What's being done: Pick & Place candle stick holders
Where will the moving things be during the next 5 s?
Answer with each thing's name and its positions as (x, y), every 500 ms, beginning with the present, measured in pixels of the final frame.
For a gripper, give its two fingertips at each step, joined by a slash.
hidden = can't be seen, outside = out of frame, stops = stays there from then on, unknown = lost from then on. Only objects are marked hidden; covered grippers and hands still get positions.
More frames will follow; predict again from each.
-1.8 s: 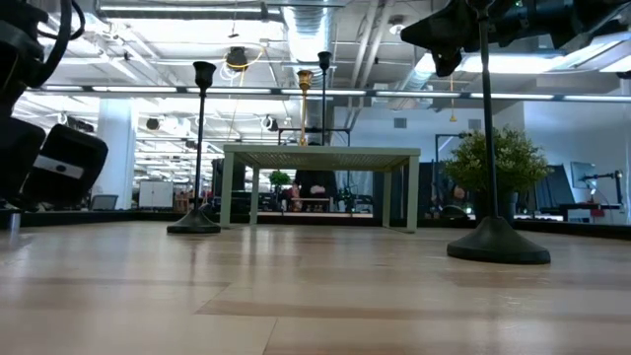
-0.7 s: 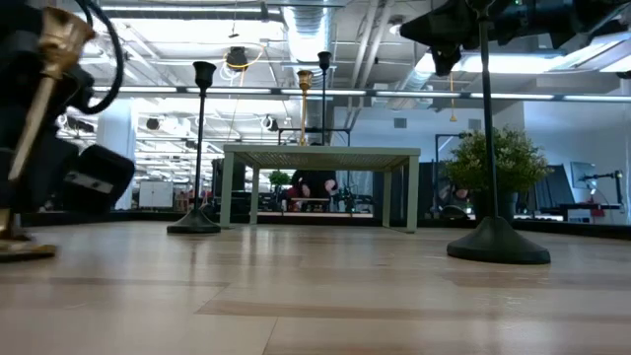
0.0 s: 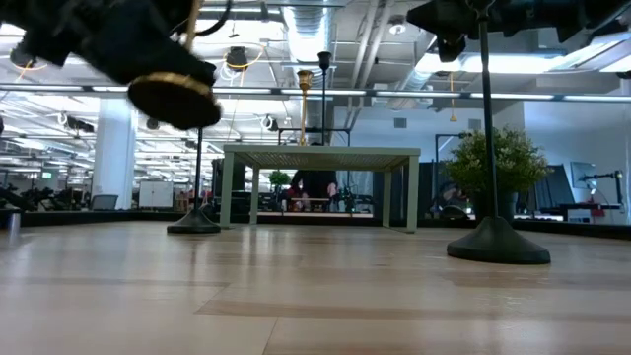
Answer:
gold candlestick holder: (185, 43) (258, 19) (295, 35) (321, 44) (325, 45) (325, 44) (327, 45) (328, 45) (347, 60) (365, 74) (367, 88)
robot's left gripper: (213, 77)/(208, 71) (283, 46)/(283, 43) (313, 70)/(313, 67) (342, 71)/(343, 69) (341, 74)/(342, 73) (341, 74)/(342, 73) (339, 71)/(341, 68) (336, 69)/(339, 64) (319, 45)/(324, 37) (276, 22)/(278, 6) outside
robot's right gripper: (408, 19)/(408, 19) (399, 6)/(399, 6) outside (358, 15)/(355, 23) (325, 32)/(322, 43) (319, 24)/(318, 29) (319, 23)/(319, 23) (322, 30)/(322, 30) (349, 37)/(349, 37) (374, 64)/(374, 64) (358, 79)/(358, 79)

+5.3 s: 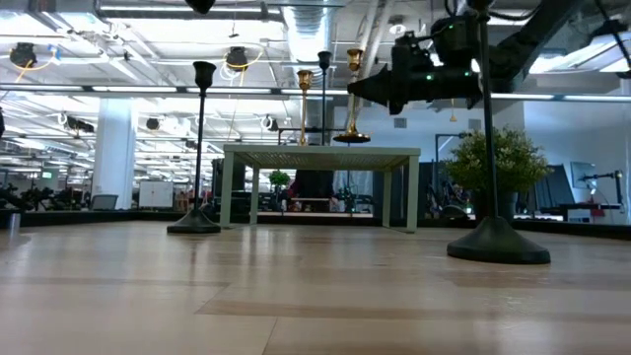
gold candlestick holder: (353, 96) (341, 108) stops
robot's right gripper: (348, 88)/(348, 88) (335, 100)/(335, 100) (338, 104)/(338, 104) (338, 105)/(338, 105) (337, 107)/(338, 109) (363, 79)/(365, 87) (428, 27)/(425, 38) (488, 63)/(479, 73) (508, 72)/(493, 84) (518, 85)/(477, 111) (500, 121)/(465, 143)

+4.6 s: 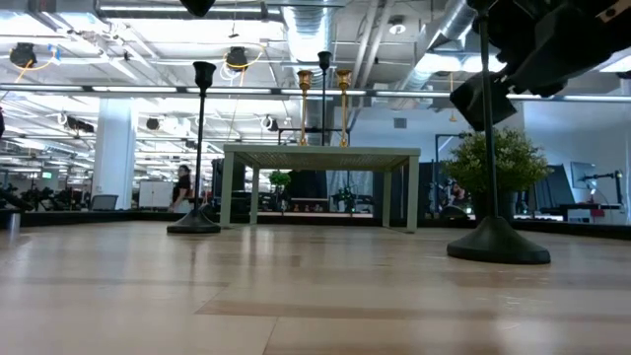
black candlestick holder: (491, 126) (491, 126) (491, 125) (478, 105) (442, 60) (400, 51) (389, 73) (378, 95) (376, 100) stops
robot's right gripper: (514, 89)/(473, 116) (499, 126)/(466, 148) (495, 122)/(477, 135) (459, 113)/(458, 114) (437, 47)/(437, 47) (393, 48)/(393, 48) (372, 90)/(372, 90) (372, 101)/(372, 101) (368, 111)/(368, 111) (366, 111)/(368, 113) (391, 69)/(394, 78)

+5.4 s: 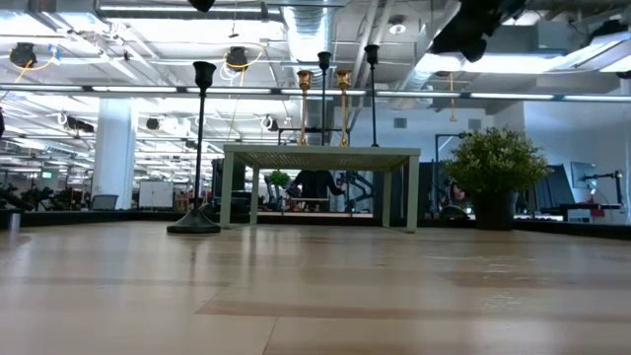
black candlestick holder: (198, 148) (198, 148) (198, 148) (198, 148) (198, 148) (200, 149) (201, 149) (204, 149) (208, 149) stops
robot's left gripper: outside outside (197, 35)/(197, 35) (164, 109)/(164, 109) (156, 143)/(155, 142) (172, 159)/(172, 160) (190, 156)/(202, 158) (202, 159)/(219, 157) (200, 171)/(210, 168) (183, 183)/(193, 183) (197, 164)/(209, 164)
robot's right gripper: (434, 45)/(433, 52) (433, 77)/(433, 77) (427, 87)/(427, 87) (423, 79)/(423, 79) (424, 80)/(424, 80) (425, 82)/(425, 82) (427, 86)/(427, 86) (428, 89)/(428, 89) stops

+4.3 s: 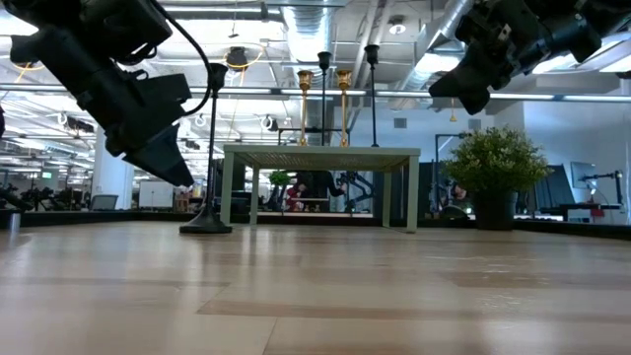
black candlestick holder: (211, 149) (211, 150) (212, 151) (212, 152) (208, 135) (203, 93) (216, 54) (243, 43) (260, 70) (276, 92) (278, 97)
robot's left gripper: (183, 183)/(192, 183) (188, 173)/(198, 176) (210, 152)/(223, 151) (207, 147)/(222, 147) (217, 151)/(219, 151) (214, 117)/(214, 117) (229, 2)/(230, 1) (246, 21)/(247, 20) (261, 73)/(261, 72) (283, 93)/(284, 93) (278, 99)/(279, 98)

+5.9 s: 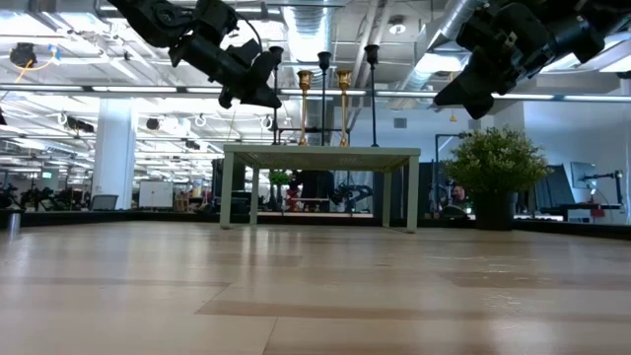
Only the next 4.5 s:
robot's left gripper: (277, 102)/(278, 101) (277, 100)/(280, 99) (274, 98)/(282, 94) (260, 69)/(269, 62) (210, 46)/(212, 42) (193, 56)/(193, 56) (157, 23)/(157, 23) (149, 22)/(149, 22) stops
robot's right gripper: (436, 101)/(436, 101) (436, 101)/(436, 101) (441, 105)/(441, 105) (441, 105)/(441, 105) (438, 100)/(438, 100) (432, 90)/(432, 90) (445, 49)/(445, 49) (461, 31)/(461, 31) (480, 25)/(480, 25) (496, 12)/(496, 12)

